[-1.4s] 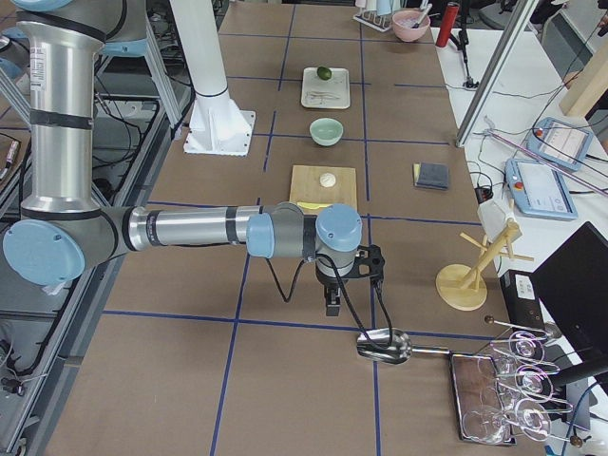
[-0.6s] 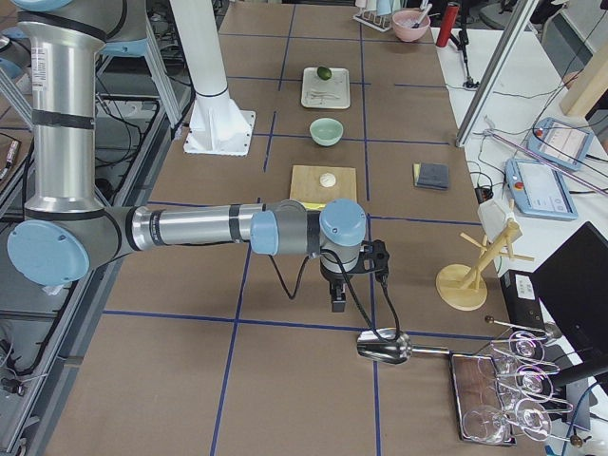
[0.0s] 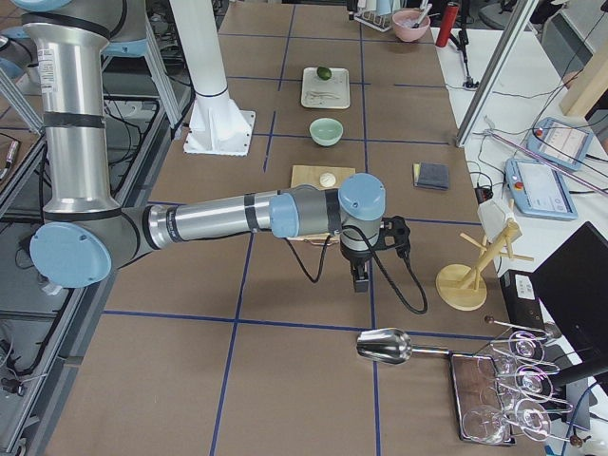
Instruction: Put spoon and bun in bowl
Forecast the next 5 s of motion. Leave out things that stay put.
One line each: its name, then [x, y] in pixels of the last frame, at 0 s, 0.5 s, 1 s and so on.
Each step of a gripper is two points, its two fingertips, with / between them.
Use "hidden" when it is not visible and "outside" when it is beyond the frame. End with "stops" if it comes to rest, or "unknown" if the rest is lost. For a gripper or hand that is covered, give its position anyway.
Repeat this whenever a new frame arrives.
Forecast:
white spoon: [322, 95] [322, 95] [322, 95] [322, 95] [322, 95] [322, 95] [322, 95] [323, 93] [327, 90] [334, 95] [341, 99]
robot's left gripper: [354, 12]/[350, 19] [346, 45]/[343, 52] [338, 71]/[337, 80] [334, 83]/[333, 92] [331, 89]/[330, 98] [331, 92]/[330, 100] [330, 95]/[330, 99] [330, 91]/[329, 93] [338, 88]/[338, 90] [346, 97]/[347, 98] [346, 101]/[348, 102]
robot's right gripper: [352, 254]/[356, 286] [364, 235]/[366, 266] [366, 207]/[365, 236] [358, 189]/[355, 216] [357, 175]/[354, 200] [357, 169]/[354, 193] [357, 168]/[354, 192] [356, 167]/[353, 191] [349, 160]/[346, 182] [336, 156]/[335, 176] [329, 167]/[328, 185]

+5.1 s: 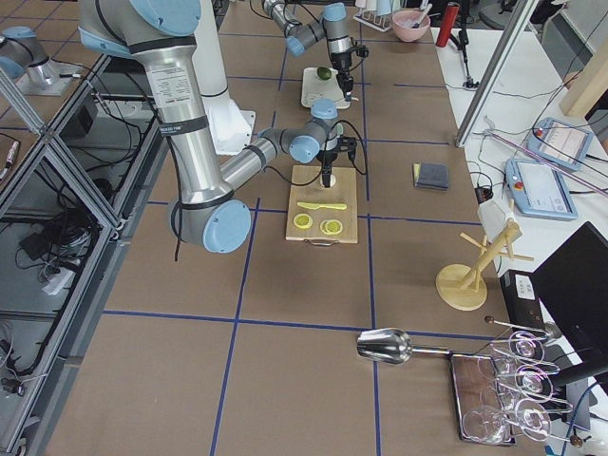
white bun: [328, 180] [328, 179] [329, 177] [330, 176] [332, 170] [336, 155] [336, 132] [333, 122] [328, 124] [324, 129] [324, 129]
white spoon: [342, 100] [342, 107] [341, 114] [341, 119] hidden hidden [336, 131] stops
robot's left gripper: [346, 102]/[347, 102] [344, 105]/[346, 106] [346, 115]/[347, 116] [344, 122]/[346, 122] [340, 118]/[345, 122] [337, 100]/[343, 105] [351, 69]/[353, 77] [363, 40]/[362, 50] [369, 20]/[365, 33] [371, 12]/[366, 26] [370, 4]/[365, 17]
robot's right gripper: [328, 169]/[327, 187] [328, 175]/[327, 188] [328, 178]/[327, 182] [330, 174]/[330, 177] [332, 170]/[331, 172] [338, 150]/[338, 152] [337, 126]/[337, 128] [330, 122]/[331, 124] [330, 112]/[330, 125] [330, 107]/[331, 125] [334, 109]/[334, 126]

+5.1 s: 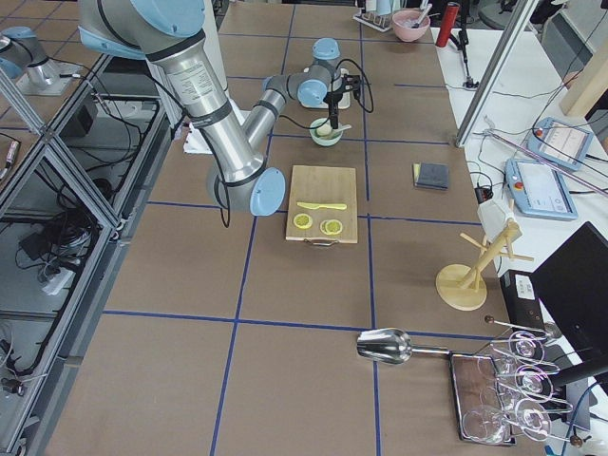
robot's left gripper: [369, 2]/[363, 15] outside/[353, 4] outside/[349, 1] outside/[349, 1] outside/[339, 1] outside stops
robot's right gripper: [335, 110]/[335, 128] [341, 122]/[345, 140] [349, 153]/[355, 172] [349, 200]/[358, 223] [342, 254]/[353, 283] [339, 272]/[346, 305] [337, 283]/[340, 317] [328, 296]/[328, 332] stops

